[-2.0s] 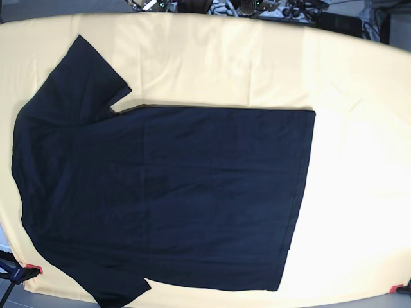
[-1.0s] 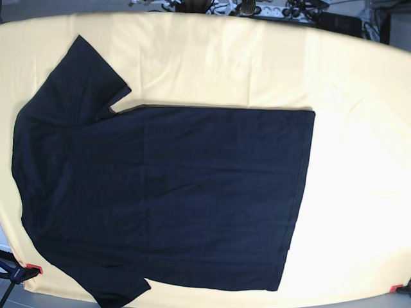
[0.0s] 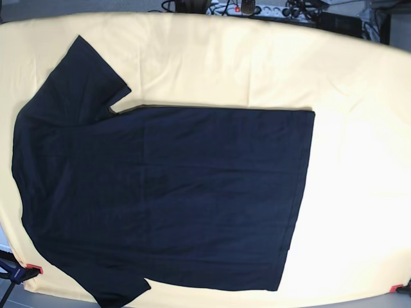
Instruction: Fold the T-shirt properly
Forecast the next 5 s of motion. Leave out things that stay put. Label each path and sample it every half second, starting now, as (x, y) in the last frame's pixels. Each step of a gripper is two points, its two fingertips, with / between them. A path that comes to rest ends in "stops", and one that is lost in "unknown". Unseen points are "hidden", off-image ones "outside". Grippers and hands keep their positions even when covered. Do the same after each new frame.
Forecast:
robot's left gripper: outside (306, 26)/(306, 26) (301, 88)/(300, 88) (312, 114)/(311, 94) (287, 128)/(288, 107) (278, 138)/(280, 117) (287, 119)/(292, 98) (290, 119)/(296, 99) (282, 132)/(286, 112) (284, 139)/(287, 127) (279, 126)/(280, 123)
robot's right gripper: outside outside (76, 47)/(75, 48) (78, 91)/(77, 92) stops

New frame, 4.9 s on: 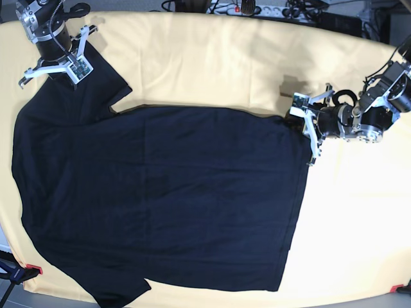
robot's left gripper: (279, 126)/(280, 123) (277, 132)/(283, 111) (278, 133)/(282, 110) (279, 121)/(280, 119) (287, 118)/(288, 116) (287, 122)/(287, 121) (285, 132)/(290, 117) (288, 131)/(288, 129) (287, 128)/(287, 127) stops
robot's right gripper: (77, 88)/(76, 89) (77, 88)/(76, 89) (77, 88)/(76, 89) (76, 89)/(74, 90) (68, 94)/(67, 94) (67, 94)/(66, 95) (67, 94)/(66, 95) (67, 94)/(66, 95) (69, 113)/(67, 113) (45, 118)/(32, 126) (42, 113)/(41, 113)

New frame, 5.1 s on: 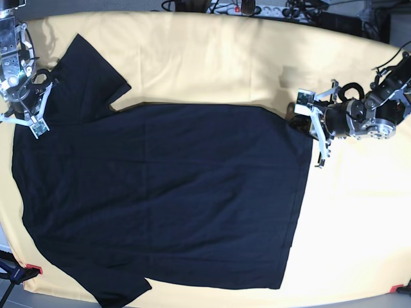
dark navy T-shirt: (152, 184) (149, 185) (153, 182) (156, 183) (155, 183) (154, 183) (154, 182) (155, 179) (157, 175) (162, 163) (161, 155)
robot's left gripper: (285, 127)/(285, 126) (284, 145)/(284, 144) (293, 118)/(293, 117) (302, 122)/(302, 120) (301, 121)/(301, 120) (299, 121)/(299, 120) (300, 129)/(300, 128) (294, 111)/(294, 110) (309, 114)/(309, 112) (315, 88)/(315, 86) (320, 87)/(320, 86)
robot's right gripper: (40, 115)/(39, 116) (38, 137)/(37, 137) (35, 114)/(34, 114) (41, 105)/(36, 109) (46, 119)/(30, 129) (46, 118)/(30, 126) (38, 126)/(36, 127) (37, 117)/(35, 118) (23, 99)/(21, 100) (27, 83)/(26, 84) (31, 67)/(29, 68)

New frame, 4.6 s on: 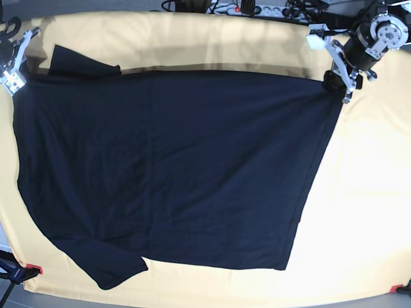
dark navy T-shirt: (162, 161) (161, 153) (159, 146) (157, 141) (154, 147) (152, 152) (151, 159) (153, 164) (152, 165) (151, 169) (151, 169)
robot's left gripper: (317, 87)/(317, 86) (319, 81)/(319, 79) (316, 55)/(317, 54) (314, 54)/(314, 53) (306, 88)/(306, 87) (300, 120)/(300, 118) (301, 149)/(301, 148) (292, 160)/(291, 159) (279, 170)/(279, 168) (280, 171)/(280, 170) (292, 195)/(281, 171)
robot's right gripper: (30, 77)/(29, 78) (28, 67)/(26, 68) (15, 64)/(14, 65) (12, 53)/(10, 54) (23, 85)/(21, 86) (24, 104)/(23, 105) (34, 121)/(33, 122) (31, 131)/(30, 132) (34, 137)/(32, 138) (27, 144)/(25, 145) (57, 140)/(38, 149)

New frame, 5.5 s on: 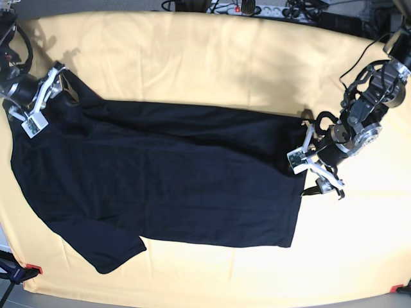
robot's left gripper: (296, 197)/(285, 173) (296, 197)/(284, 173) (296, 197)/(284, 173) (296, 197)/(284, 173) (296, 197)/(284, 173) (314, 210)/(299, 190) (331, 216)/(315, 198) (362, 236)/(350, 232) (345, 257)/(328, 260) (302, 253)/(302, 253) (268, 179)/(266, 174)
robot's right gripper: (80, 105)/(62, 119) (85, 87)/(66, 99) (76, 92)/(75, 92) (70, 124)/(69, 126) (61, 171)/(59, 172) (62, 198)/(60, 198) (40, 210)/(16, 210) (33, 212)/(9, 212) (32, 209)/(8, 209) (71, 190)/(67, 192) (78, 146)/(75, 149)

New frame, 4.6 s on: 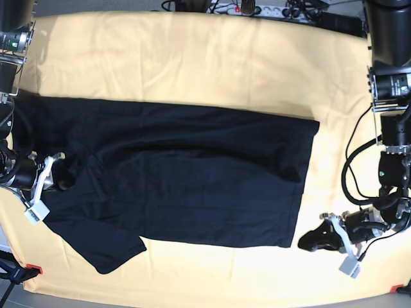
robot's left gripper: (298, 248)/(297, 248) (268, 170)/(266, 165) (295, 120)/(293, 109) (303, 130)/(300, 111) (296, 142)/(294, 123) (302, 143)/(299, 119) (294, 141)/(291, 120) (291, 142)/(288, 121) (290, 135)/(290, 134) stops
robot's right gripper: (75, 185)/(71, 187) (77, 139)/(74, 142) (65, 90)/(61, 95) (68, 80)/(64, 84) (69, 82)/(64, 86) (69, 82)/(65, 87) (69, 83)/(65, 87) (69, 83)/(65, 87) (66, 88)/(61, 93) (51, 99)/(33, 116) (42, 103)/(31, 112)

